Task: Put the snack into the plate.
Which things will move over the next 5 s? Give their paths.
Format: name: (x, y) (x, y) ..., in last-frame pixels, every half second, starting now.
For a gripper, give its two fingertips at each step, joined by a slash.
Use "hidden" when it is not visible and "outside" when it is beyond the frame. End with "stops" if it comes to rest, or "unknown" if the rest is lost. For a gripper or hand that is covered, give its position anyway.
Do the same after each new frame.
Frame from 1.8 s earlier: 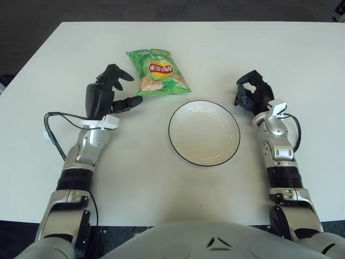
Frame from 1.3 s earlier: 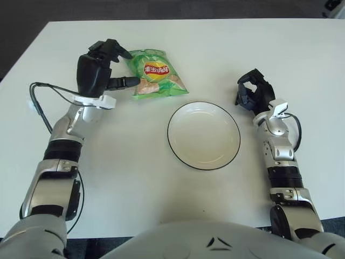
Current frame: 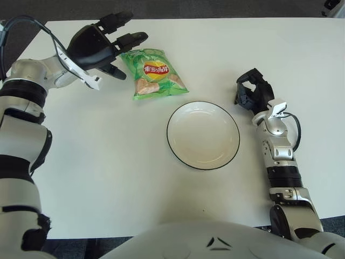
green bag of chips: (155, 74) (155, 74) (155, 74) (155, 74) (160, 73) (166, 73) (169, 74) (168, 74) (162, 71) (155, 69) (161, 65)
left gripper: (126, 78)/(148, 36) (126, 83)/(152, 44) (126, 86)/(154, 50) (132, 89)/(162, 54) (140, 90)/(170, 58) (148, 93)/(179, 62) (153, 95)/(182, 66) (154, 94)/(179, 69) (151, 89)/(174, 66) (148, 84)/(168, 63) (148, 75)/(169, 58)

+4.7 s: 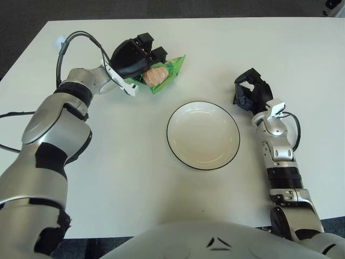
green bag of chips: (153, 68) (165, 64) (168, 87) (179, 99) (192, 109) (201, 116) (206, 120) stops
left gripper: (147, 82)/(166, 62) (148, 70)/(170, 56) (154, 84)/(174, 75) (163, 91)/(184, 87) (175, 105)/(195, 103) (182, 114)/(209, 112) (184, 123)/(223, 119) (174, 138)/(231, 122) (169, 139)/(228, 114) (162, 131)/(212, 96) (156, 109)/(188, 79)

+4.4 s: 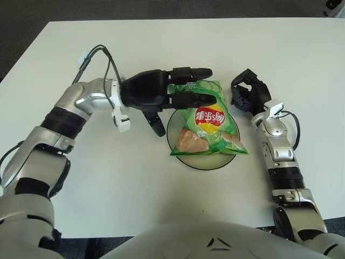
left gripper: (163, 135)/(217, 100) (157, 113)/(193, 83) (151, 92)/(169, 66) (142, 72)/(147, 53) (131, 67)/(138, 57) (133, 68)/(141, 61) (139, 70)/(147, 66) (141, 74)/(149, 70) (142, 76)/(148, 71) (142, 76)/(146, 70) (142, 75)/(145, 69)
right gripper: (233, 86)/(231, 85) (234, 87)/(232, 85) (234, 87)/(233, 85) (236, 87)/(235, 85) (241, 85)/(240, 83) (241, 84)/(241, 82) (242, 83)/(241, 82) (244, 83)/(243, 81) (248, 83)/(247, 81) (249, 82)/(248, 80) (250, 82)/(250, 80)

